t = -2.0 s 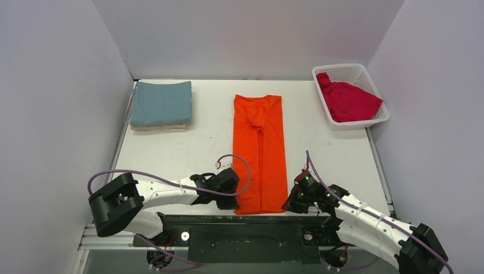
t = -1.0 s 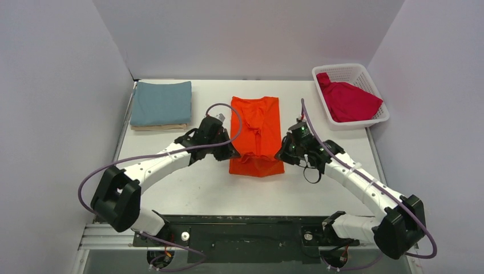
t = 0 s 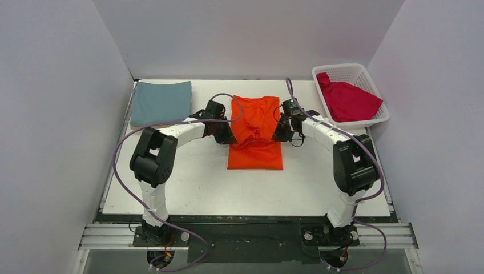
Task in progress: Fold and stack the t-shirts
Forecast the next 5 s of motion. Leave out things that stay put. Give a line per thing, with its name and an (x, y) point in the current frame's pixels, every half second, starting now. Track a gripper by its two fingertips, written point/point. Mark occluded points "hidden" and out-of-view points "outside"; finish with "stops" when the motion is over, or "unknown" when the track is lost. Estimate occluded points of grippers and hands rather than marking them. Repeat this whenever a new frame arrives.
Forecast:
orange t-shirt: (255, 133) (255, 133) (255, 133) (253, 129) (253, 129) (253, 129) (254, 129) (250, 137) (244, 164) (240, 172) (238, 170)
robot's left gripper: (235, 142)/(237, 141) (222, 132)/(237, 124) (235, 143)/(251, 138) (236, 129)/(251, 124) (220, 138)/(236, 133) (214, 157)/(228, 153) (224, 155)/(225, 155) (223, 165)/(223, 165) (213, 185)/(213, 185) (207, 181)/(207, 181) (208, 159)/(208, 159)
robot's right gripper: (273, 136)/(274, 136) (271, 125)/(287, 132) (271, 150)/(287, 158) (277, 147)/(294, 155) (275, 149)/(291, 157) (269, 158)/(280, 164) (271, 163)/(275, 165) (271, 170)/(271, 170) (271, 197)/(271, 197) (268, 190)/(268, 190) (269, 168)/(269, 168)

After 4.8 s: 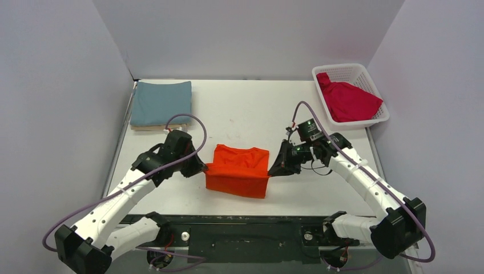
orange t-shirt: (238, 171) (239, 167) (240, 165) (240, 162) (240, 162) (240, 159) stops
robot's left gripper: (207, 167)/(207, 167) (212, 151)/(212, 151) (216, 146)/(216, 146) (213, 143)/(226, 136) (220, 139)/(235, 131) (224, 144)/(238, 137) (220, 142)/(234, 135) (218, 155)/(234, 149) (218, 165)/(232, 157) (210, 172)/(226, 164) (210, 149)/(228, 144)
robot's right gripper: (268, 174)/(268, 174) (270, 161)/(270, 161) (270, 153)/(270, 153) (268, 140)/(276, 145) (254, 145)/(268, 150) (252, 140)/(262, 146) (256, 134)/(267, 140) (239, 152)/(250, 156) (245, 163)/(254, 168) (258, 166)/(270, 171) (290, 142)/(308, 152)

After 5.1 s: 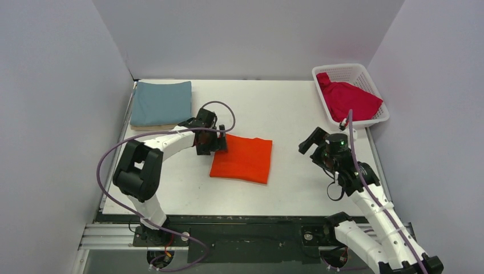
orange t-shirt: (242, 158) (241, 158) (238, 154) (212, 127) (183, 104) (180, 89) (175, 91) (172, 97) (164, 101) stops
robot's left gripper: (210, 154)/(227, 150) (215, 155)/(226, 154) (217, 147)/(217, 147) (197, 115)/(197, 115) (175, 89)/(175, 89) (174, 72)/(174, 72) (166, 73)/(166, 73) (152, 85)/(152, 85) (142, 96)/(142, 96) (116, 97)/(133, 92) (113, 99)/(131, 86)
robot's right gripper: (300, 144)/(319, 155) (312, 155)/(332, 167) (315, 158)/(336, 168) (317, 156)/(338, 166) (319, 157)/(339, 166) (318, 158)/(338, 167) (319, 158)/(339, 167) (320, 159)/(340, 169) (319, 160)/(339, 170) (321, 159)/(340, 168) (324, 153)/(344, 164)

